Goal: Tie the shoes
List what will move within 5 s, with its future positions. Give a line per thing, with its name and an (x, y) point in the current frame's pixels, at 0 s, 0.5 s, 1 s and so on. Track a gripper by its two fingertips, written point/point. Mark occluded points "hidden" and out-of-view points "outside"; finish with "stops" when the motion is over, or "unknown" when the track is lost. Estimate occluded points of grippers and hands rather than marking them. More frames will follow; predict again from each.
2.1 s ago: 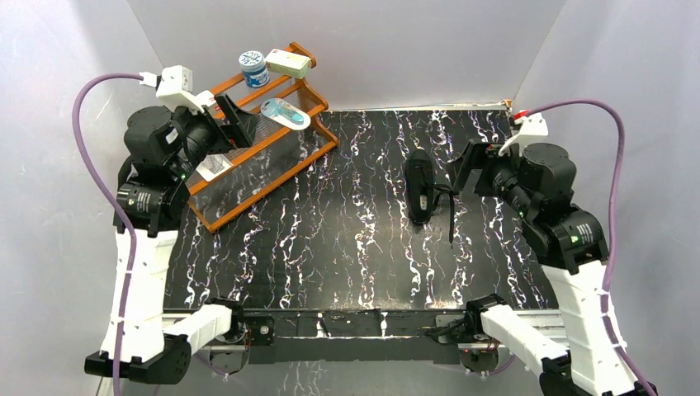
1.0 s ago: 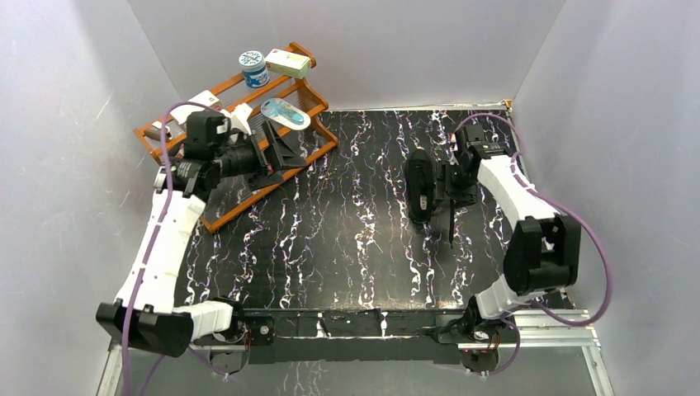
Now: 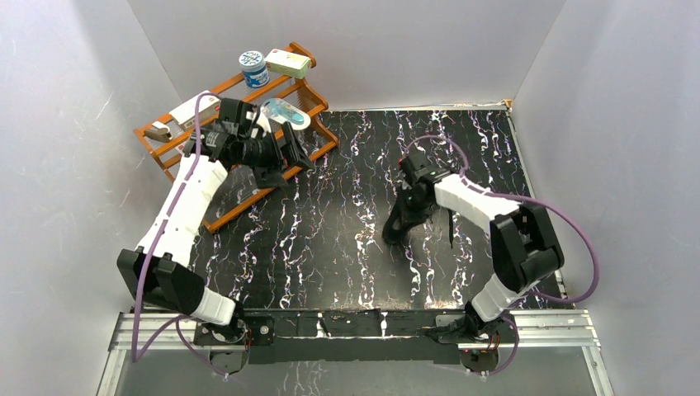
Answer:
black lace-up shoe: (407, 209) (391, 230) (381, 243) stops
robot's left gripper: (289, 184)/(315, 167) (288, 206)/(313, 190) (294, 206)/(319, 192) (326, 220)/(350, 210) (353, 252)/(377, 246) (365, 271)/(388, 266) (358, 229)/(383, 230) (356, 197)/(380, 197) (343, 195)/(361, 197) (352, 193)/(365, 203) (371, 202)/(371, 203)
robot's right gripper: (403, 227)/(406, 227) (372, 271)/(387, 269) (412, 216)/(436, 225) (414, 218)/(431, 229) (413, 224)/(432, 233) (433, 230)/(446, 239) (435, 222)/(435, 222) (376, 188)/(376, 188) (362, 190)/(362, 190) stops

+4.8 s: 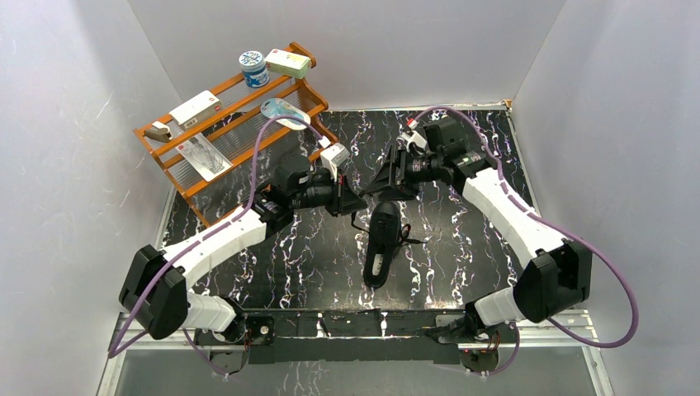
robot's left gripper: (366, 203)/(367, 204) (351, 208)/(352, 209) (352, 210)/(353, 211) (351, 214)/(352, 214) (346, 222)/(347, 222) (347, 230)/(347, 230) (352, 230)/(353, 230) (352, 214)/(353, 214) (349, 210)/(350, 210) (362, 199)/(363, 199) (375, 212)/(376, 212)
robot's right gripper: (367, 189)/(379, 196) (403, 223)/(420, 226) (400, 233)/(406, 232) (410, 235)/(410, 235) (361, 196)/(361, 196) (326, 221)/(327, 222) (339, 210)/(356, 213) (374, 227)/(381, 224) (375, 234)/(380, 230) (379, 225)/(379, 225) (375, 220)/(375, 220)

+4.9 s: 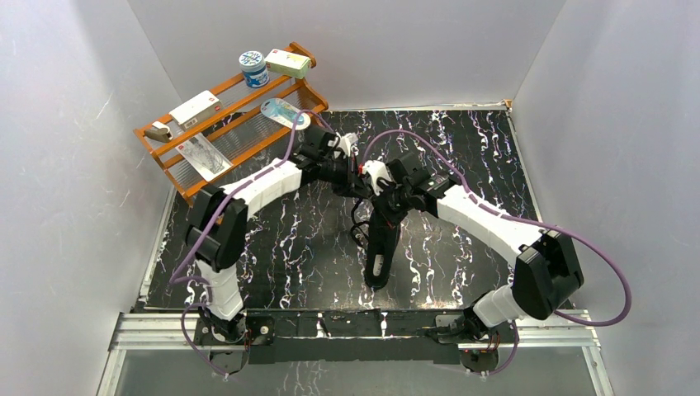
robot's left gripper: (370, 198)/(371, 197) (381, 221)/(382, 221) (381, 239)/(382, 238) (381, 244)/(381, 244) (380, 247)/(380, 247) (381, 246)/(381, 245) (381, 246)/(381, 246) (382, 248)/(383, 247) (382, 248)/(383, 248) stops
robot's right gripper: (376, 224)/(376, 224) (377, 219)/(377, 219) (382, 216)/(382, 216) (382, 223)/(390, 220) (395, 227)/(406, 215) (384, 244)/(385, 236) (383, 246)/(385, 235) (381, 239)/(384, 228) (385, 246)/(388, 232) (385, 250)/(388, 236) (380, 246)/(383, 234)

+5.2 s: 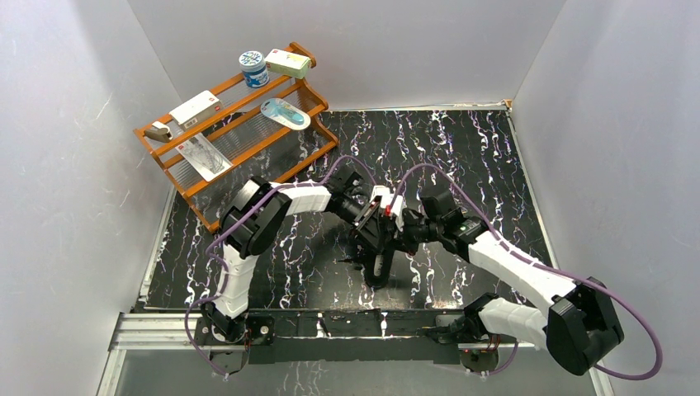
robot's left gripper: (381, 252)/(383, 249) (346, 237)/(358, 235) (341, 238)/(354, 248) (348, 242)/(360, 259) (340, 241)/(341, 241) (320, 253)/(322, 253) (297, 249)/(299, 249) (301, 256)/(303, 256) (302, 234)/(329, 237) (336, 232)/(348, 249) (357, 238)/(362, 248)
robot's right gripper: (383, 244)/(383, 244) (388, 234)/(388, 234) (389, 232)/(389, 232) (388, 233)/(388, 233) (400, 242)/(400, 242) (439, 261)/(439, 261) (478, 255)/(478, 255) (470, 253)/(470, 253) (461, 246)/(461, 246) (451, 246)/(451, 246) (449, 248)/(449, 248)

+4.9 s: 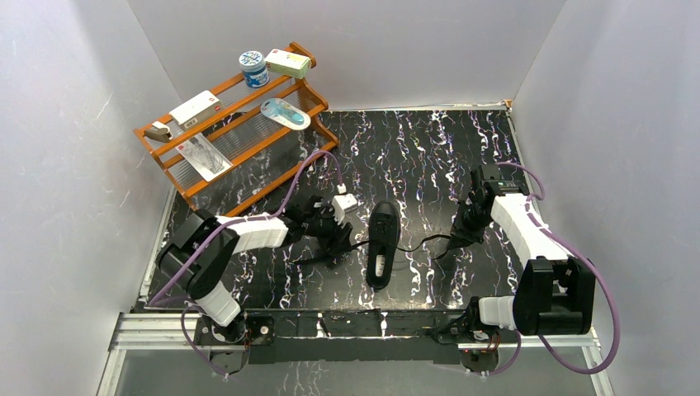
robot's left gripper: (344, 236)/(352, 249) (362, 245)/(363, 248) (363, 236)/(364, 237) (368, 241)/(369, 242) (368, 244)/(368, 246) (370, 247)/(370, 248) (376, 241)/(376, 242) (376, 235)/(376, 236) (379, 232)/(379, 233) (374, 235)/(374, 236) (372, 229)/(373, 230)
robot's right gripper: (450, 247)/(450, 247) (448, 247)/(448, 247) (422, 192)/(422, 192) (350, 196)/(350, 196) (339, 235)/(339, 235) (340, 237)/(347, 241) (352, 204)/(366, 213) (371, 232)/(384, 218) (341, 266)/(340, 248) (340, 253)/(336, 240) (339, 247)/(336, 236)

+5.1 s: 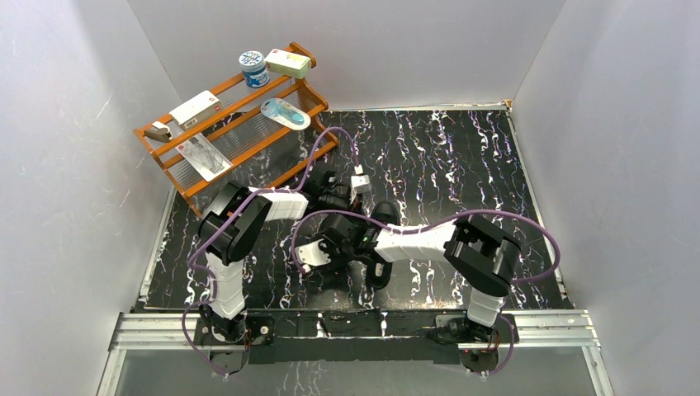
robot's left gripper: (372, 230)/(372, 231) (373, 233)/(373, 234) (370, 236)/(370, 237) (372, 229)/(372, 230) (372, 228)/(372, 229) (368, 223)/(371, 229) (337, 214)/(347, 222) (337, 222)/(345, 229) (335, 230)/(343, 239) (338, 231)/(346, 237) (339, 241)/(342, 244)
robot's right gripper: (339, 250)/(335, 237) (338, 249)/(336, 234) (372, 220)/(383, 209) (382, 220)/(389, 212) (372, 224)/(376, 218) stops

